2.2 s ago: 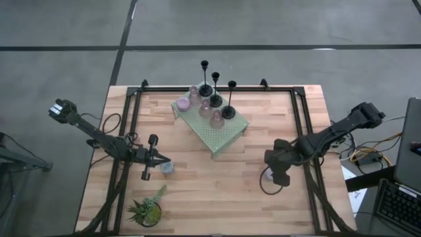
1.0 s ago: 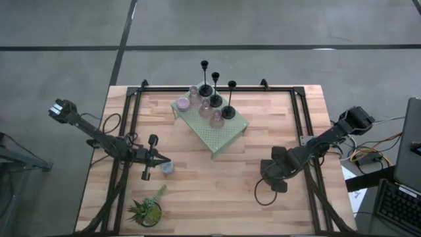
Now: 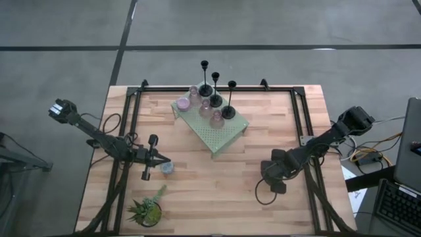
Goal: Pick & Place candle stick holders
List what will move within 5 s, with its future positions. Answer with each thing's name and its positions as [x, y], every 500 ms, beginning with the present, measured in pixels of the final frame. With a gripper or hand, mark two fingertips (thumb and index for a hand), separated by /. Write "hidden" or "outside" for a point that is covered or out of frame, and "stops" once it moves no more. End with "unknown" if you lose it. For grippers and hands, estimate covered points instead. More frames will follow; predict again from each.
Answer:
lavender patterned candle tin: hidden hidden hidden [257, 174] [251, 161] [242, 151] [233, 145] [224, 141] [219, 139] [217, 137] [215, 137]
robot's right gripper: [272, 183]/[272, 168] [271, 181]/[271, 168] [270, 181]/[271, 169] [258, 183]/[259, 170] [249, 172]/[251, 160] [242, 157]/[245, 145] [231, 155]/[232, 142] [221, 150]/[222, 137] [219, 146]/[219, 133] [215, 144]/[214, 131] [214, 144]/[214, 131]

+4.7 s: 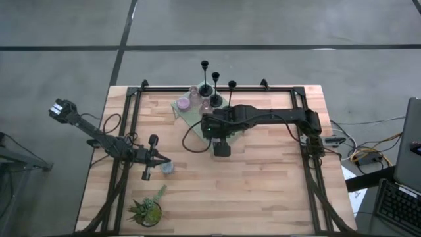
robot's left gripper: [170, 160]/[170, 160] [170, 160]/[170, 160] [170, 160]/[170, 160] [170, 160]/[170, 160] [170, 160]/[170, 160] [170, 160]/[170, 160] [170, 160]/[170, 161] [170, 160]/[170, 161] [170, 160]/[170, 160] [163, 143]/[163, 144] [167, 133]/[167, 134]
robot's right gripper: [214, 144]/[214, 131] [214, 144]/[214, 131] [214, 146]/[213, 130] [218, 144]/[218, 127] [227, 144]/[228, 132] [235, 143]/[235, 142] [233, 149]/[233, 149] [244, 150]/[244, 150] [256, 149]/[256, 149] [259, 147]/[259, 147] [259, 145]/[259, 145]

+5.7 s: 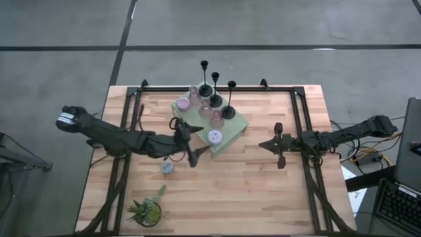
lavender patterned candle tin: [214, 138] [214, 138] [214, 138] [214, 136] [212, 134] [209, 131] [206, 127] [203, 124] [198, 120] [196, 117] [193, 115]
robot's left gripper: [203, 127]/[211, 143] [210, 128]/[221, 143] [211, 129]/[223, 143] [209, 129]/[220, 143] [205, 128]/[217, 141] [201, 125]/[214, 137] [199, 123]/[211, 133] [197, 120]/[208, 129] [192, 117]/[203, 124] [190, 113]/[202, 121] [186, 112]/[199, 119]

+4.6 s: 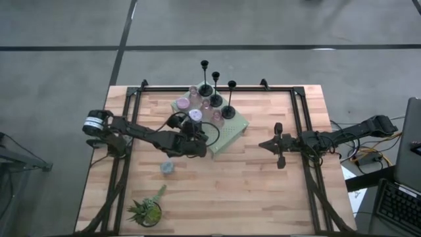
robot's left gripper: [189, 113]/[201, 120] [186, 112]/[198, 119] [186, 113]/[199, 119] [186, 112]/[199, 120] [186, 111]/[200, 119] [188, 109]/[203, 117] [194, 121]/[205, 134] [184, 152]/[192, 166] [168, 158]/[178, 170] [165, 162]/[175, 173] [166, 162]/[175, 173]

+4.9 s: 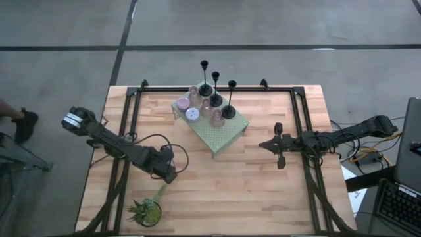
blue patterned candle tin: hidden hidden [174, 164] [191, 153] [197, 136] [203, 127] [206, 129] stops
human hand: outside outside outside outside outside [1, 46]/[4, 44] outside outside outside [5, 18]/[13, 22] [8, 23]/[16, 26]
robot's left gripper: [164, 162]/[174, 173] [167, 164]/[175, 174] [176, 163]/[183, 173] [191, 148]/[199, 158] [196, 127]/[205, 135] [200, 123]/[209, 131] [204, 125]/[213, 134] [205, 124]/[214, 134] [210, 124]/[219, 136] [210, 141]/[211, 143] [196, 153]/[196, 153]

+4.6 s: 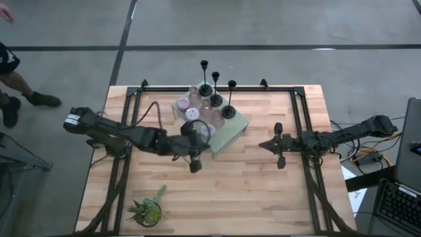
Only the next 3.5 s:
human hand: [5, 18]/[13, 22] [9, 24]/[17, 27] [5, 26]/[14, 28] outside outside [33, 38]/[41, 40] [28, 42]/[37, 43] outside
robot's left gripper: [210, 145]/[210, 145] [190, 150]/[190, 151] [176, 146]/[176, 147] [168, 145]/[168, 145] stops

